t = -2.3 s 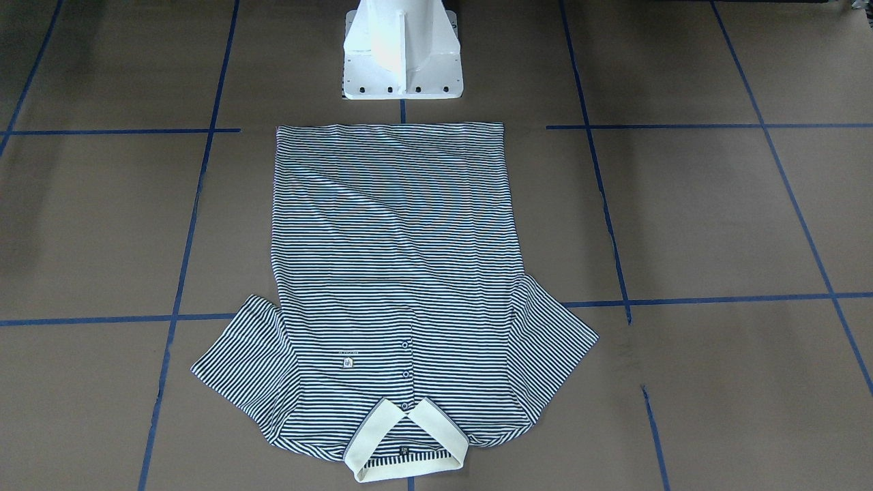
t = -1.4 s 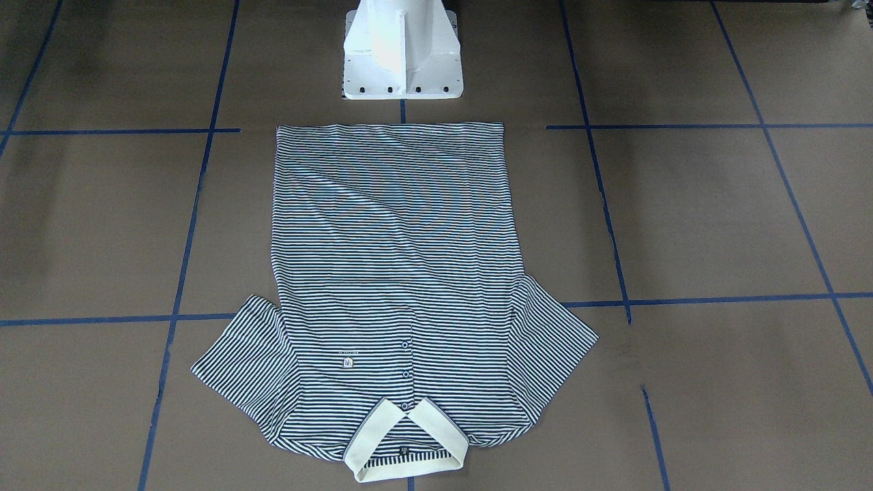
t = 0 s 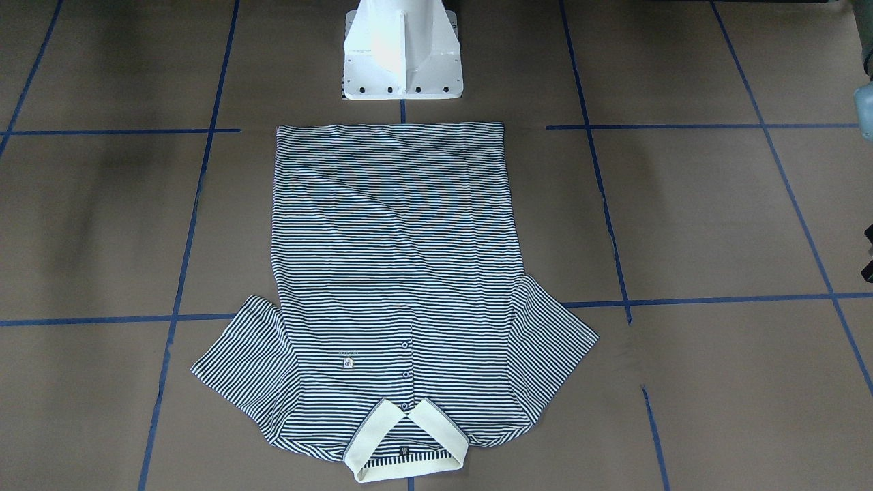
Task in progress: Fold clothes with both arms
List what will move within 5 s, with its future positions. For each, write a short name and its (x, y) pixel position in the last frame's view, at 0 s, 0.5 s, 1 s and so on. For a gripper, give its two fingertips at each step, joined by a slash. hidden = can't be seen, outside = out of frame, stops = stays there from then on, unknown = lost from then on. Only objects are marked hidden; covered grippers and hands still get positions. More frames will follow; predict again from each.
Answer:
robot's left gripper: outside/(870, 281) outside/(859, 282) outside/(854, 284) stops
robot's right gripper: outside (93, 359)/(31, 371) (182, 372)/(135, 379) (207, 369)/(168, 375) (218, 371)/(187, 375) (225, 376)/(195, 380) (218, 374)/(188, 378) (213, 375)/(188, 378) (207, 377)/(207, 377) (259, 355)/(259, 355) (348, 350)/(347, 350)

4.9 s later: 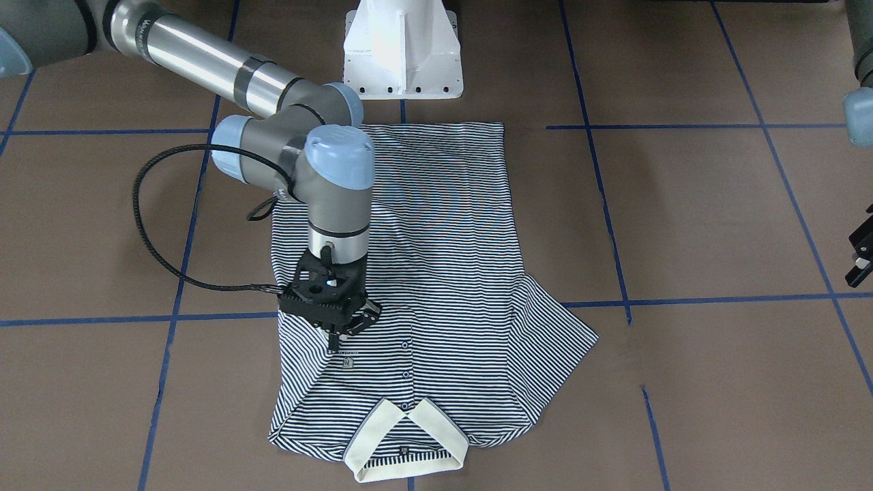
robot's left gripper: outside/(853, 286) outside/(852, 286) outside/(840, 286) (773, 324)/(714, 293) (654, 325)/(612, 316) (612, 335)/(581, 333) (606, 349)/(578, 349) (600, 345)/(572, 345) (593, 344)/(572, 344) (571, 345)/(570, 345) (524, 343)/(523, 343)
robot's right gripper: (333, 346)/(332, 346) (364, 351)/(364, 350) (378, 360)/(344, 354) (289, 385)/(221, 385) (99, 384)/(24, 400) (66, 374)/outside (63, 370)/outside stops

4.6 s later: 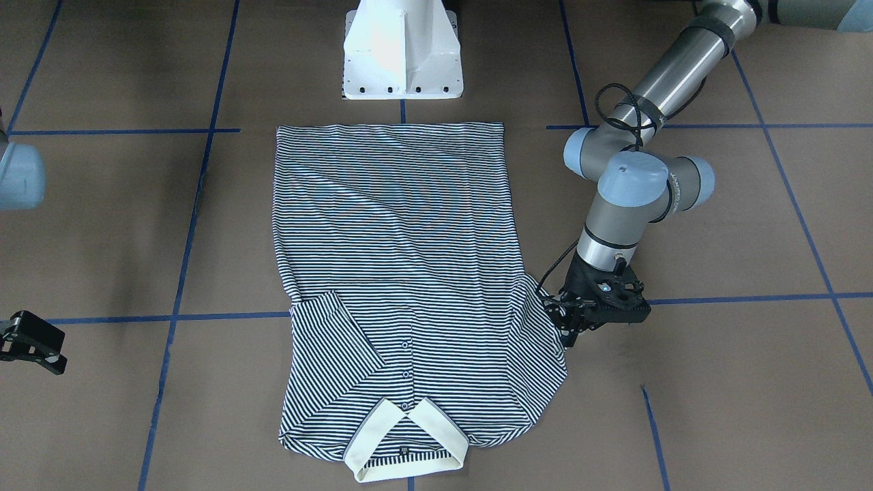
robot's left gripper: (565, 345)/(565, 345) (510, 340)/(509, 340) (456, 335)/(455, 335) (464, 330)/(436, 329) (496, 294)/(444, 285) (511, 215)/(464, 201) (519, 153)/(480, 144) (512, 134)/(489, 133) (511, 132)/(490, 132) stops
robot's right gripper: (62, 369)/outside (62, 369)/outside (62, 369)/outside (98, 349)/(29, 365) (216, 260)/(160, 267) (274, 162)/(231, 162) (303, 126)/(269, 125) stops

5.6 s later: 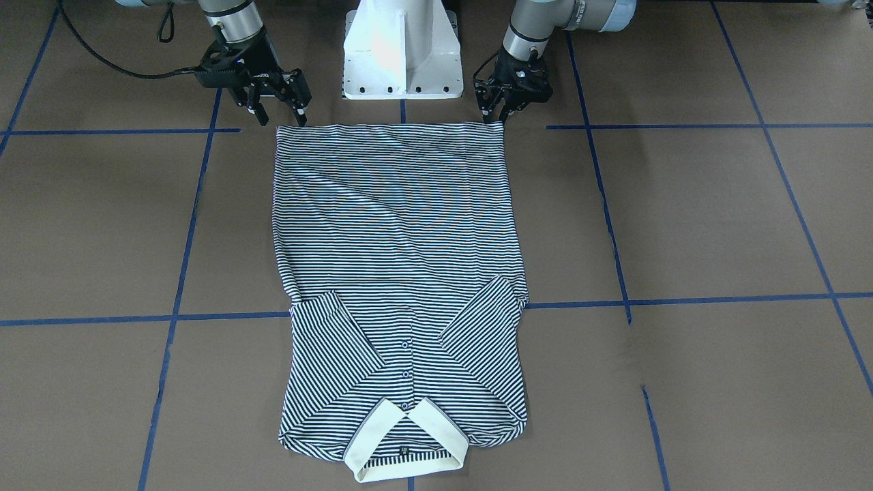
robot's left gripper: (500, 124)/(485, 124) (502, 127)/(486, 126) (503, 130)/(488, 129) (501, 130)/(489, 129) (496, 129)/(495, 129) (496, 133)/(496, 133) stops
robot's right gripper: (304, 125)/(269, 125) (304, 125)/(269, 124) (304, 125)/(269, 124) (304, 125)/(269, 124) (302, 127)/(266, 126) (290, 139)/(255, 136) (287, 146)/(258, 143) (292, 139)/(269, 137) (295, 133)/(276, 131) stops

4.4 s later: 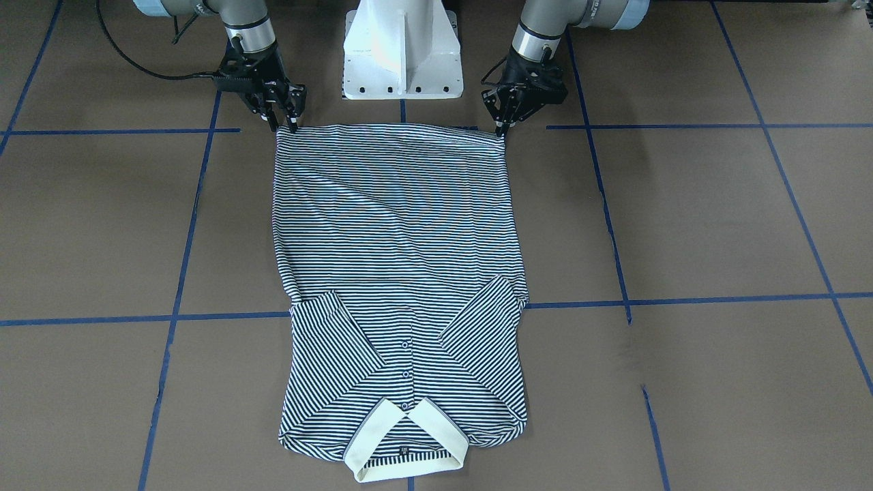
striped polo shirt: (400, 295) (400, 295) (400, 287) (400, 274) (401, 273) (403, 281) (406, 288) stops
robot's left gripper: (499, 137)/(499, 137) (500, 136)/(499, 136) (499, 135)/(499, 135) (501, 122)/(500, 122) (509, 34)/(508, 34) (509, 67)/(508, 67) (517, 166)/(516, 166) (541, 257)/(540, 257) (543, 317)/(542, 317) (549, 321)/(542, 321) (576, 305)/(535, 296)
robot's right gripper: (296, 132)/(278, 131) (294, 134)/(278, 133) (291, 133)/(290, 133) (287, 116)/(286, 116) (269, 45)/(269, 45) (273, 48)/(272, 47) (271, 155)/(270, 155) (266, 281)/(265, 280) (266, 339)/(265, 339) (265, 346)/(256, 344) (249, 354)/(196, 346)

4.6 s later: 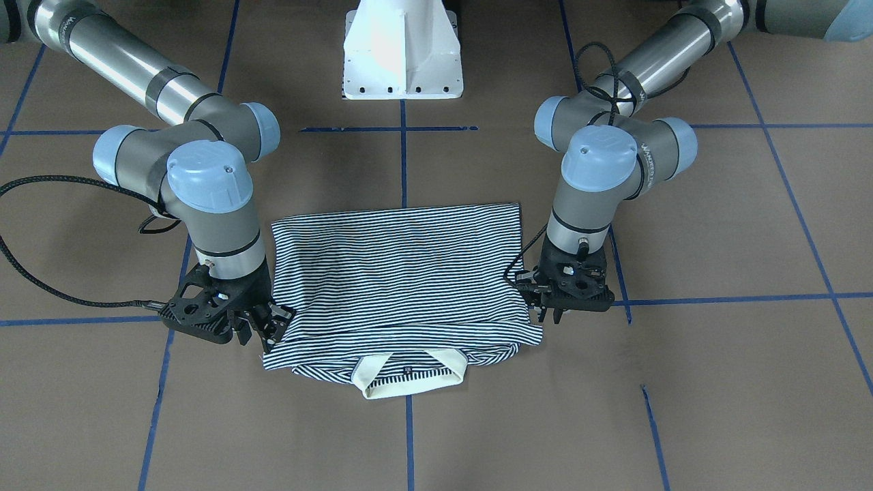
striped polo shirt: (402, 293) (402, 293) (402, 293) (402, 293) (402, 293) (402, 293) (422, 302) (447, 316) (482, 352) (494, 364) (494, 364)
robot's left gripper: (553, 321)/(541, 319) (584, 295)/(535, 284) (557, 237)/(525, 231) (524, 218)/(502, 216) (521, 216)/(501, 214) (513, 215)/(513, 215) (536, 235)/(536, 235) (600, 321)/(599, 321) (631, 419)/(630, 418) (675, 434)/(638, 428) (698, 422)/(637, 407)
robot's right gripper: (267, 348)/(251, 343) (239, 352)/(183, 345) (222, 347)/(162, 343) (219, 348)/(160, 344) (219, 348)/(159, 344) (218, 349)/(159, 344) (218, 349)/(159, 343) (218, 349)/(159, 343) (219, 349)/(160, 344) (248, 347)/(192, 338) (341, 363)/(305, 349)

